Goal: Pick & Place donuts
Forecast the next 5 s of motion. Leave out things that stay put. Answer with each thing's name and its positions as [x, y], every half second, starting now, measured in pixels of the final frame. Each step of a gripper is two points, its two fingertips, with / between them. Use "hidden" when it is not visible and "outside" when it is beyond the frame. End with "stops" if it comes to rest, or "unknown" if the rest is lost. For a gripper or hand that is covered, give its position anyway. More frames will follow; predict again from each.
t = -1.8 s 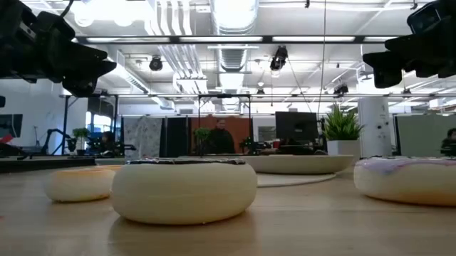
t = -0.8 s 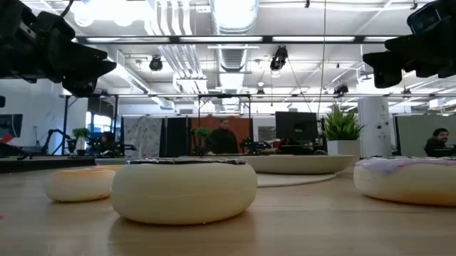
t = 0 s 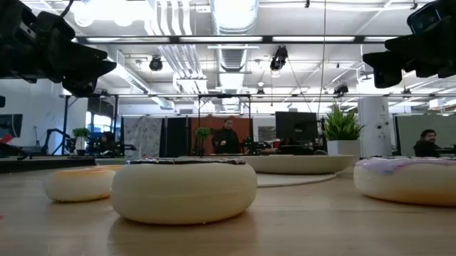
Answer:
white frosted donut: hidden hidden hidden hidden hidden hidden hidden [367, 115] [305, 48] [283, 27] hidden
robot's left gripper: [112, 71]/[105, 63] [112, 71]/[105, 63] [112, 71]/[105, 63] [112, 71]/[105, 63] [112, 71]/[105, 63] [112, 71]/[105, 63] [112, 71]/[105, 63] [112, 71]/[106, 64] [113, 70]/[106, 63] [118, 53]/[116, 41] [158, 13]/outside
robot's right gripper: [384, 47]/[365, 58] [370, 34]/[365, 60] [363, 1]/[355, 24] [414, 93]/[425, 109] [433, 149]/[448, 149] [430, 163]/[441, 159] [438, 174]/[442, 172] [337, 100]/[338, 100] [307, 38]/[307, 38] [276, 22]/[276, 23] outside

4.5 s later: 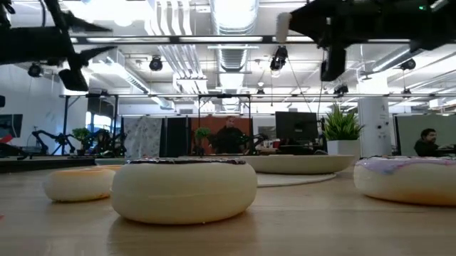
white frosted donut: [283, 27] hidden hidden hidden hidden hidden hidden hidden hidden [266, 94] [271, 151]
robot's left gripper: [118, 53]/[116, 41] [158, 13]/outside outside outside outside outside outside outside outside [265, 102]/[265, 102] [257, 152]/[259, 150]
robot's right gripper: [276, 22]/[276, 23] outside outside outside outside outside outside outside outside [297, 30]/[305, 51] [295, 32]/[304, 53]

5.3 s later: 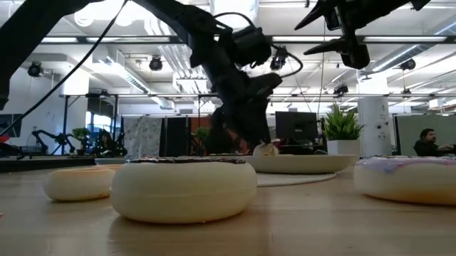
pink frosted donut: hidden hidden hidden hidden hidden [222, 148] [269, 137] [275, 142] [280, 144] [282, 142] [284, 140]
robot's left gripper: [257, 148]/[263, 145] [223, 107]/[229, 108] [182, 138]/[188, 137] [181, 154]/[187, 153] [179, 162]/[183, 162] [232, 129]/[232, 129] [269, 140]/[269, 140] [273, 150]/[274, 150] [266, 148]/[274, 144] [268, 147]/[275, 143] [274, 144]/[282, 138]
robot's right gripper: [296, 32]/[304, 53] [300, 38]/[308, 59] [302, 41]/[311, 61] [303, 42]/[312, 63] [303, 43]/[313, 63] [305, 42]/[314, 63] [309, 41]/[318, 62] [316, 40]/[325, 60] [328, 63]/[339, 81] [316, 96]/[319, 103] [288, 119]/[288, 119]

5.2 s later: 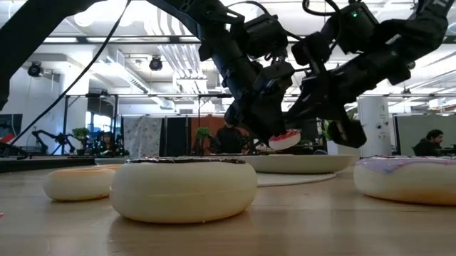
blue frosted donut: [112, 176] [112, 176] [112, 176] [112, 176] [112, 176] [114, 157] [174, 59] [221, 7] [235, 15] [249, 22] [257, 24]
robot's left gripper: [273, 144]/[281, 139] [268, 146]/[276, 142] [240, 91]/[244, 86] [111, 128]/[98, 122] [113, 152]/[94, 158] [104, 174]/[103, 175] [184, 4]/[184, 4] outside [248, 5]/[248, 5] [248, 20]/[248, 20] [251, 16]/[251, 16]
robot's right gripper: [285, 122]/[286, 123] [290, 143]/[290, 143] [299, 104]/[299, 104] [339, 91]/[339, 93] [327, 94]/[329, 106] [319, 89]/[322, 102] outside/[268, 16] [272, 9]/[261, 24] [271, 6]/[259, 21] [275, 10]/[263, 25] [265, 22]/[259, 29]

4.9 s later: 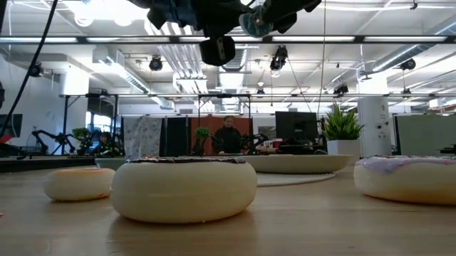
blue frosted donut: [256, 21] [261, 33] [291, 118] [286, 138] [283, 154] hidden hidden hidden hidden hidden hidden
golden-topped donut: [81, 185] [81, 185] [81, 185] [81, 185] [81, 185] [81, 185] [81, 185] [85, 185] [92, 185] [100, 184] [103, 182]
robot's left gripper: [251, 15]/[251, 15] [252, 37]/[253, 28] [228, 57]/[233, 42] [218, 59]/[224, 46] [214, 62]/[221, 50] [147, 87]/[140, 81] [87, 120]/[55, 113] [79, 164]/[35, 171] [91, 134]/[64, 141] [113, 151]/[92, 160] [109, 145]/[93, 154]
robot's right gripper: [267, 21]/[259, 31] [269, 36]/[269, 36] [294, 119]/[294, 119] [285, 156]/[287, 157] [283, 149]/[287, 150] [279, 111]/[276, 111] [289, 84]/[283, 89] [293, 96]/[289, 102] [289, 98]/[287, 102] [297, 103]/[293, 105] [297, 102]/[293, 105]

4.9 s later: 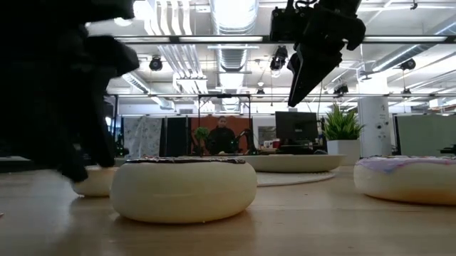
golden-topped donut: [103, 181] [104, 183] [113, 162] [189, 27] hidden hidden [255, 38] [288, 112] hidden hidden hidden
robot's left gripper: [106, 160]/[88, 170] [102, 169]/[87, 180] [115, 159]/[114, 160] [183, 3]/[183, 3] outside outside [222, 27]/[229, 17] [210, 26]/[218, 13] [209, 24]/[217, 11] [173, 36]/[176, 22] outside
robot's right gripper: [297, 102]/[292, 105] [295, 102]/[292, 105] [298, 88]/[291, 95] [280, 18]/[264, 29] outside outside [268, 56]/[267, 56] [315, 141]/[315, 142] [303, 149]/[305, 150] [300, 121]/[296, 123] [309, 101]/[300, 104]

